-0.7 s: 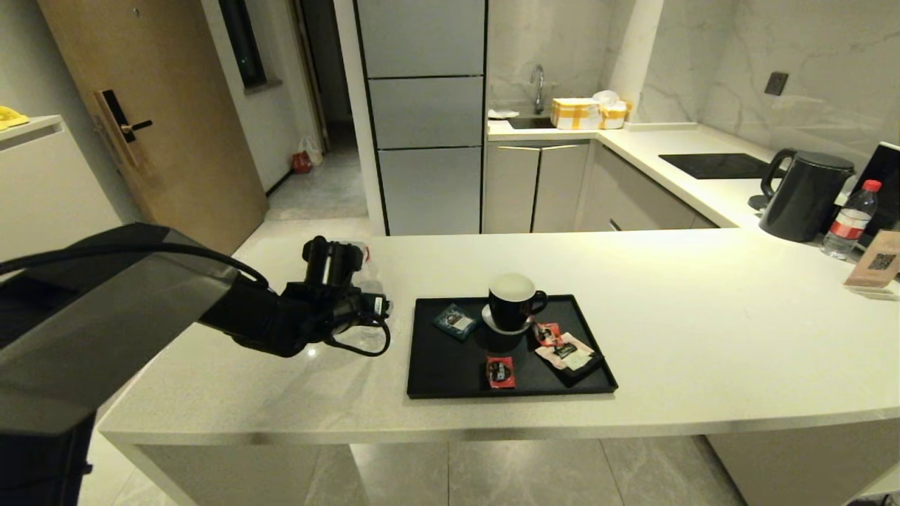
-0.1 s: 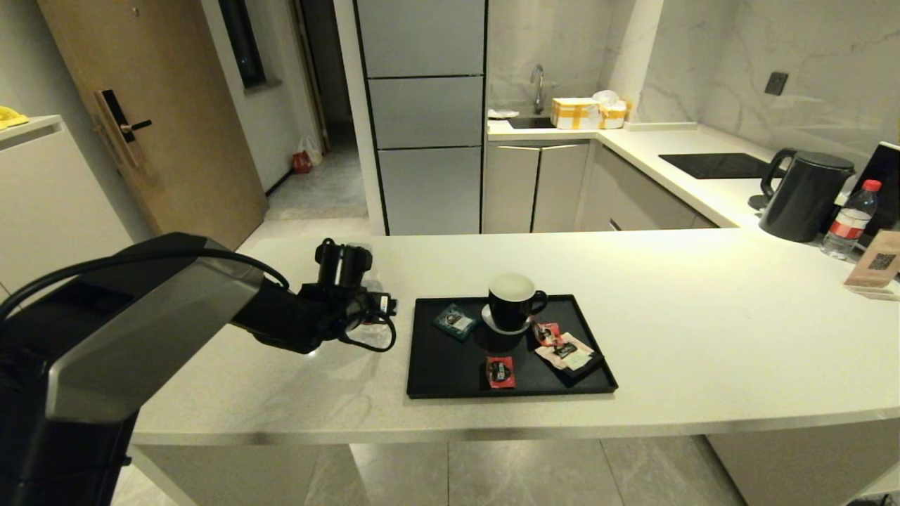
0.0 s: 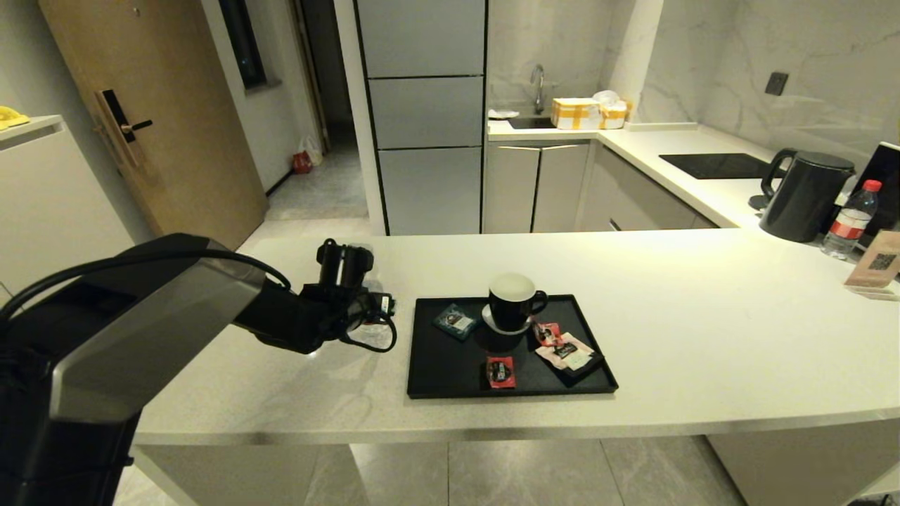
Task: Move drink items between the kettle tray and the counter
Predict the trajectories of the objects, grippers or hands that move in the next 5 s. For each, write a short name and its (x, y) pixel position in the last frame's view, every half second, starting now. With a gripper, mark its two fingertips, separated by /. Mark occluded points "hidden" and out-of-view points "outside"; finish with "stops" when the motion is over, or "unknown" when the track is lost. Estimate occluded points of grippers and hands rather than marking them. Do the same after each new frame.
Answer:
clear water bottle with red cap: (370, 291) (392, 292) (418, 299) (438, 319) (439, 329) stops
robot's left gripper: (351, 296)/(394, 300) (364, 298)/(389, 301) (412, 291)/(441, 294) (421, 321)/(449, 326) (416, 331)/(451, 337) (400, 332)/(449, 342) (369, 332)/(424, 343) (225, 313)/(229, 313) outside stops

